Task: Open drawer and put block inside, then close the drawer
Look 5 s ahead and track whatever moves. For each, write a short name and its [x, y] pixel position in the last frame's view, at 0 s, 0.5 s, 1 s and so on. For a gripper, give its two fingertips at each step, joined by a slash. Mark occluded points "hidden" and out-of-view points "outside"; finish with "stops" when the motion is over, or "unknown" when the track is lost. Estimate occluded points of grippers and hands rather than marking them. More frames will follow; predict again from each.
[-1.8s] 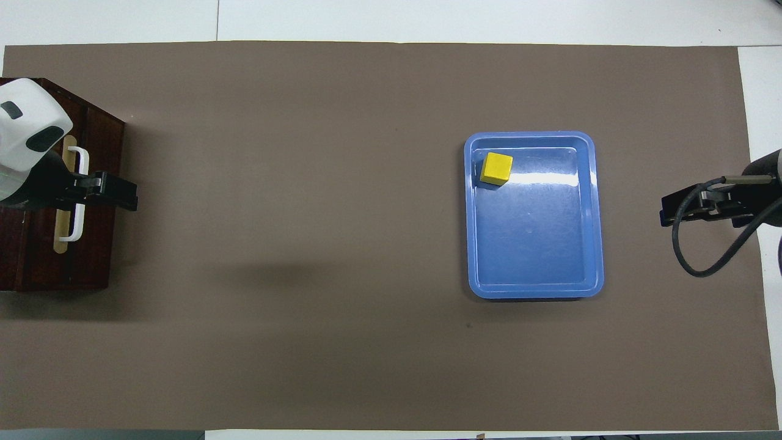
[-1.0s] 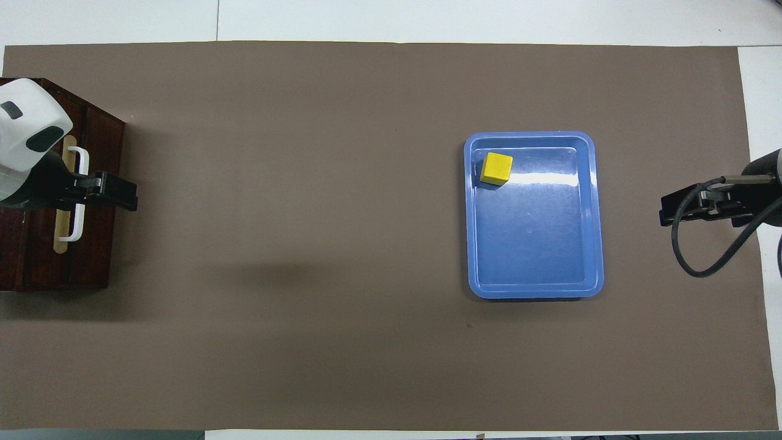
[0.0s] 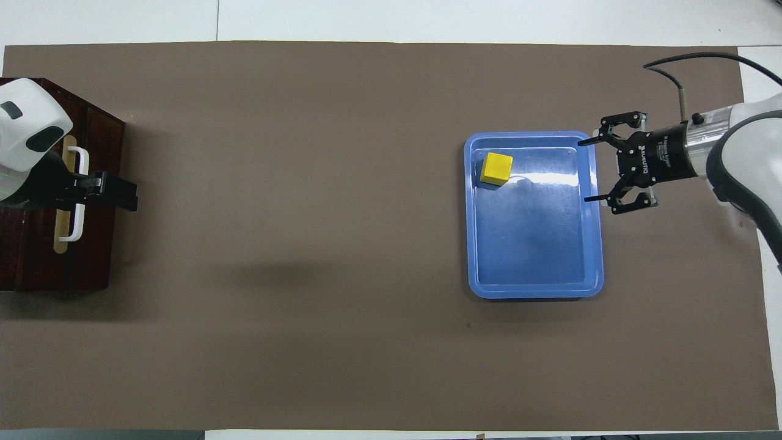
yellow block: [496, 169] [496, 169] [496, 169] [496, 169] [496, 169] [496, 169] [495, 170] [494, 169] [489, 160] [478, 169] [466, 185]
robot's left gripper: [128, 204]/[65, 204] [128, 204]/[65, 204] [128, 204]/[65, 204] [128, 204]/[65, 204] [128, 204]/[65, 204] [128, 204]/[65, 204] [128, 204]/[65, 204] [128, 204]/[65, 204] [131, 204]/[68, 204] [135, 197]/[71, 194] [129, 176]/[67, 173]
robot's right gripper: [585, 196]/[579, 146] [541, 196]/[543, 152] [509, 195]/[514, 153] [509, 199]/[512, 157] [507, 197]/[512, 155] [500, 195]/[505, 153] [500, 196]/[504, 154] [499, 184]/[502, 159] [493, 176]/[496, 150] [496, 179]/[494, 148] [478, 200]/[472, 168]

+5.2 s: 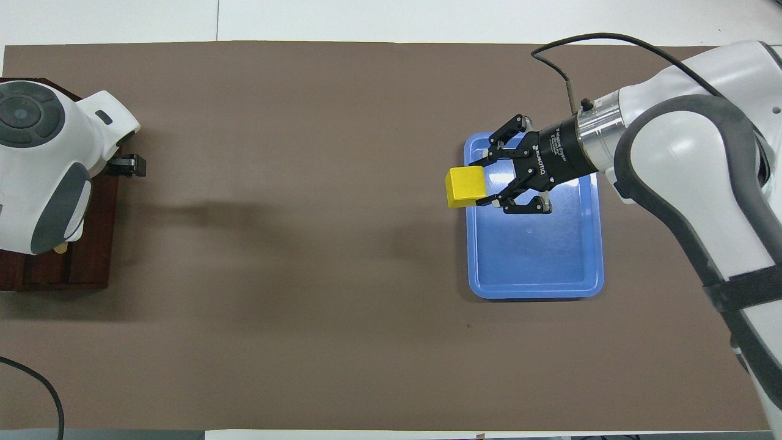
yellow block: [466, 186] [465, 188] [461, 182] [461, 179] [460, 178] [443, 175] [406, 188] [369, 201] [356, 205] [396, 189] [436, 172]
wooden drawer with white handle: [27, 189] [27, 189] [36, 189] [80, 187] [90, 187] stops
robot's left gripper: [121, 170]/[60, 167] [124, 180]/[67, 177] [151, 180]/[97, 173] [199, 183]/[148, 171] [206, 184]/[155, 171] [231, 161]/[171, 169] [282, 162]/[235, 197] [282, 162]/[235, 197] [286, 162]/[241, 200] stops
robot's right gripper: [478, 201]/[472, 169] [478, 202]/[471, 171] [473, 196]/[467, 164] [474, 193]/[467, 161] [474, 193]/[467, 161] [458, 191]/[453, 158] [380, 205]/[378, 171] [363, 217]/[361, 184] [355, 227]/[352, 195] [366, 221]/[364, 189] [443, 184]/[445, 154]

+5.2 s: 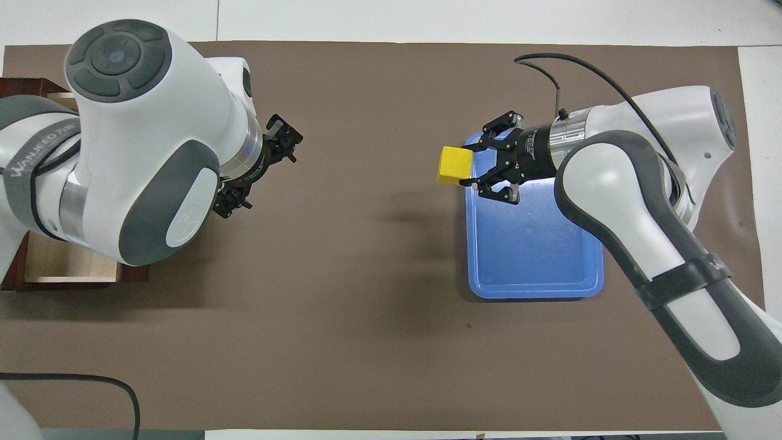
yellow block: [455, 165] [467, 164] [475, 163] [446, 173] [370, 202] [360, 205] [351, 209] [349, 209] [349, 209] [347, 208] [329, 200]
robot's left gripper: [286, 158]/[246, 201] [306, 155]/[264, 195] [306, 152]/[268, 195] [295, 137]/[287, 193] [304, 144]/[303, 200] [310, 156]/[312, 210] [326, 175]/[328, 228] [331, 185]/[333, 238] [332, 194]/[333, 225] [332, 194]/[333, 225] [317, 187]/[318, 217]
robot's right gripper: [462, 181]/[464, 151] [478, 178]/[480, 149] [482, 179]/[483, 150] [470, 183]/[470, 153] [379, 218]/[377, 187] [364, 222]/[363, 191] [359, 226]/[358, 194] [359, 225]/[358, 194] [359, 226]/[358, 194] [358, 227]/[358, 193] [367, 225]/[369, 170]

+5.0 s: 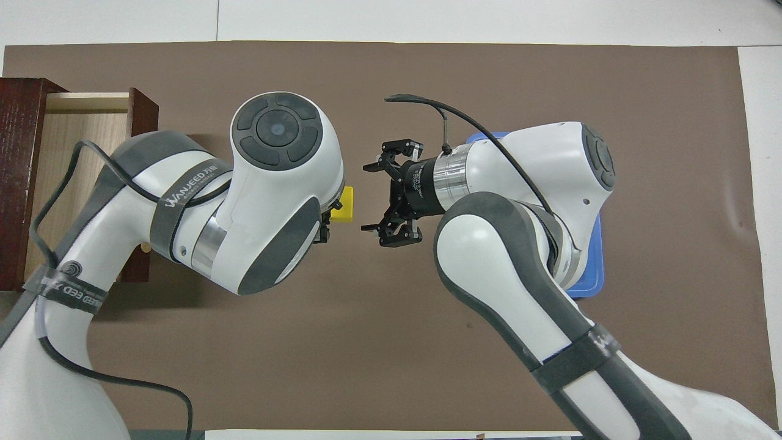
yellow block: [338, 204] [216, 150] [95, 142] [91, 161] [107, 174] [109, 181] [109, 181] hidden hidden hidden hidden
robot's left gripper: [321, 189]/[322, 220] [198, 132]/[198, 164] [67, 121]/[61, 154] [78, 146]/[75, 175] [94, 161]/[94, 189] [88, 154]/[89, 199] [145, 131]/[140, 188] [179, 160]/[165, 210] [139, 150]/[127, 200] [132, 144]/[121, 195] [140, 147]/[129, 196]
robot's right gripper: [364, 227]/[366, 172] [475, 191]/[467, 136] [600, 195]/[556, 164] [707, 194]/[644, 190] [746, 222]/[679, 228] [759, 218]/[690, 224] [755, 222]/[686, 228] [753, 222]/[685, 227] [752, 219]/[685, 223] stops

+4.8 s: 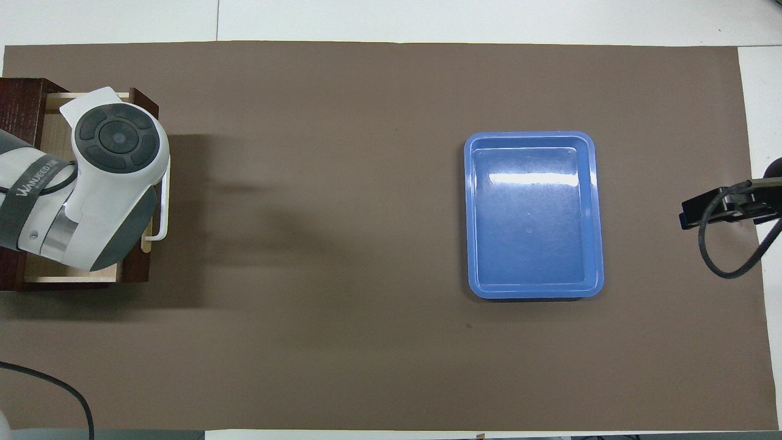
wooden drawer with white handle: [90, 187] [90, 187] [80, 187] [55, 188] [29, 189] stops
robot's left gripper: [136, 145]/[125, 196] [154, 154]/[140, 203] [143, 158]/[131, 207] [103, 158]/[86, 206] [69, 158]/[48, 205] [75, 147]/[51, 195] [167, 126]/[131, 175] [139, 148]/[73, 176] [40, 161]/outside [94, 197]/[29, 208] [100, 208]/[34, 214]

